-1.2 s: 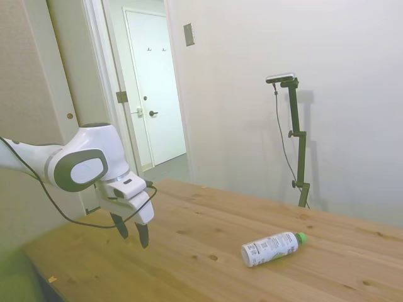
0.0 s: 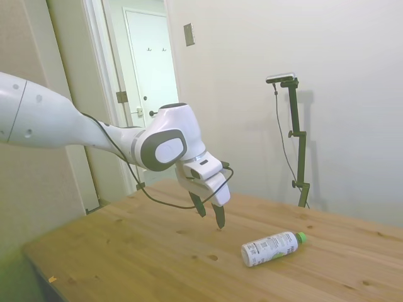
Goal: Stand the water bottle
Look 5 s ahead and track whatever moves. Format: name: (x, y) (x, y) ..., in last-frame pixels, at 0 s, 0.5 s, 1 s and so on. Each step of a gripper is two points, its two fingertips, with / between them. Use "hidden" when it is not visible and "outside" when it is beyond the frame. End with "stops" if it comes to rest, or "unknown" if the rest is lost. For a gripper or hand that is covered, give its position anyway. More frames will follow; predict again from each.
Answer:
white bottle with green cap: (272, 249) (272, 249) (272, 249) (272, 249) (272, 249) (272, 249) (271, 248) (272, 239) (271, 219) (251, 210) (236, 213)
gripper: (222, 225)/(206, 215) (268, 219)/(251, 208) (290, 222)/(272, 210) (308, 233)/(290, 220) (310, 240)/(292, 228) (308, 245)/(290, 233) (305, 244)/(292, 235) (301, 244)/(291, 237) (298, 204)/(293, 202) (280, 176)/(276, 175) (252, 195)/(248, 193)

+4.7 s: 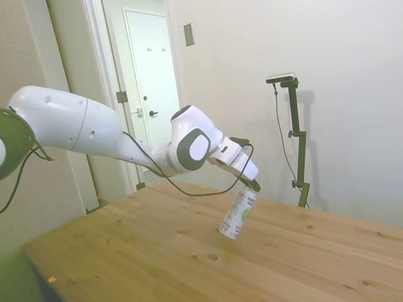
white bottle with green cap: (239, 211) (235, 214) (239, 200) (243, 186) (245, 192) (245, 201) stops
gripper: (258, 186)/(254, 184) (250, 189)/(247, 187) (249, 175)/(246, 173) (247, 170)/(244, 168) (246, 163)/(244, 161) (247, 180)/(245, 178) (248, 182)/(245, 179) (250, 191)/(244, 184) (250, 183)/(241, 175) (237, 167)/(228, 160) (220, 177)/(210, 171)

